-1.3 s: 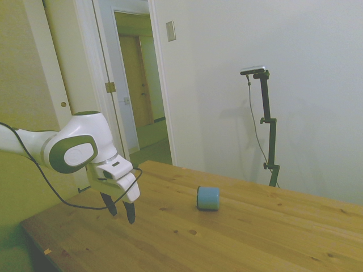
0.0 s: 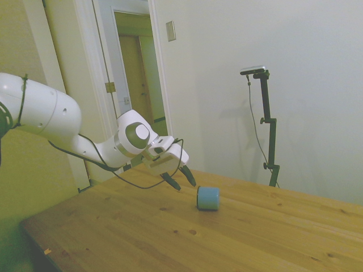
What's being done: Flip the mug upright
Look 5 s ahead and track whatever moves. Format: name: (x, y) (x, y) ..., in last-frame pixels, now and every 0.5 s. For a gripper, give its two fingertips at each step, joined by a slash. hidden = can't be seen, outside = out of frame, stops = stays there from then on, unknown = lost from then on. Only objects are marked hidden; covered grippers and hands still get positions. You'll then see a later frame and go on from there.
blue enamel mug: (208, 198) (208, 198) (208, 198) (208, 198) (209, 198) (210, 197) (213, 196) (216, 195) (203, 173) (157, 172) (158, 178)
gripper: (195, 184)/(181, 188) (203, 180)/(191, 187) (206, 182)/(195, 192) (211, 182)/(201, 192) (216, 181)/(206, 191) (219, 185)/(211, 193) (217, 187)/(213, 191) (216, 184)/(216, 184) (201, 161)/(201, 161) (163, 166)/(163, 166) (164, 181)/(164, 181)

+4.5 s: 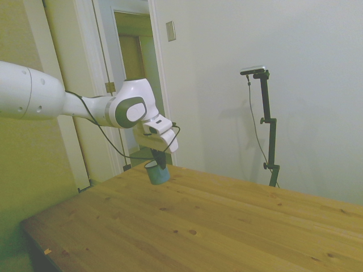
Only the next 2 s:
blue enamel mug: (157, 172) (158, 178) (159, 185) (160, 192) (160, 192)
gripper: (163, 166)/(163, 166) (164, 181)/(164, 181) (166, 187)/(166, 187) (166, 187)/(166, 187) (169, 178)/(162, 175)

